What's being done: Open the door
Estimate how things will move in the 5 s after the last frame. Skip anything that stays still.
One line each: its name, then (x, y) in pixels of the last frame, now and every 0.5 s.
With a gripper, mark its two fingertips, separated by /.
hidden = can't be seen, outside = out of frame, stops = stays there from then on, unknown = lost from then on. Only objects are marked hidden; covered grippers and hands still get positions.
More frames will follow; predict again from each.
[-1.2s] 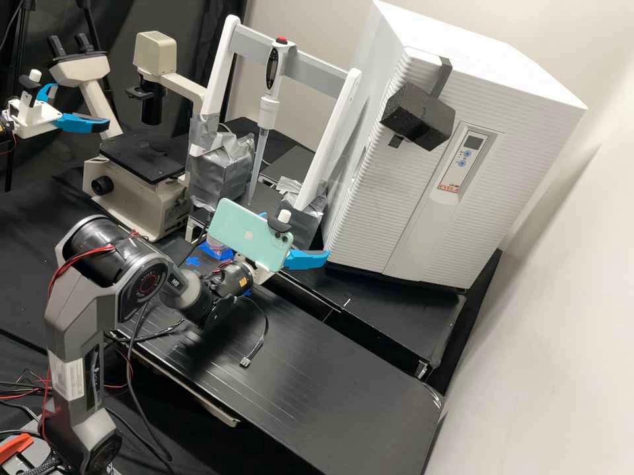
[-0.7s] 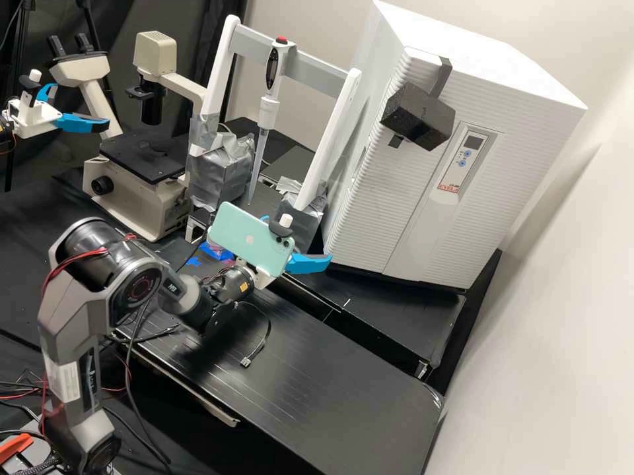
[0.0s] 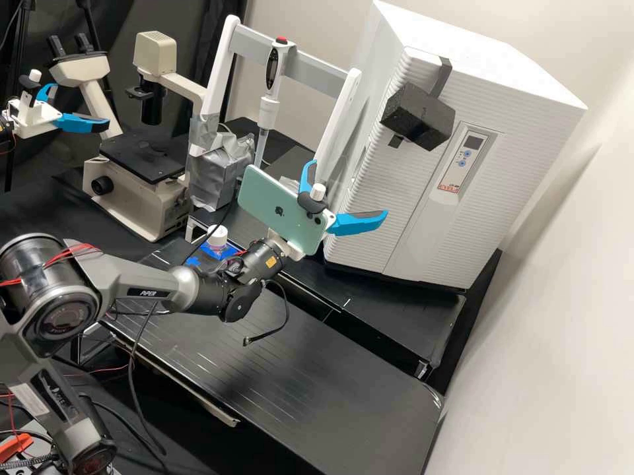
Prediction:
white incubator door: (446, 172) (446, 172) (446, 172) (446, 172) (446, 172) (446, 172) (446, 173) (453, 181) (461, 191) (469, 199) (477, 207)
right gripper: (316, 161)/(387, 211) (343, 149)/(413, 200) (351, 157)/(413, 202) (359, 160)/(409, 196) (363, 161)/(402, 188) (366, 161)/(395, 181) (367, 162)/(391, 178) (375, 182)/(395, 197) (341, 184)/(364, 199) (276, 168)/(308, 184) (211, 151)/(252, 168)

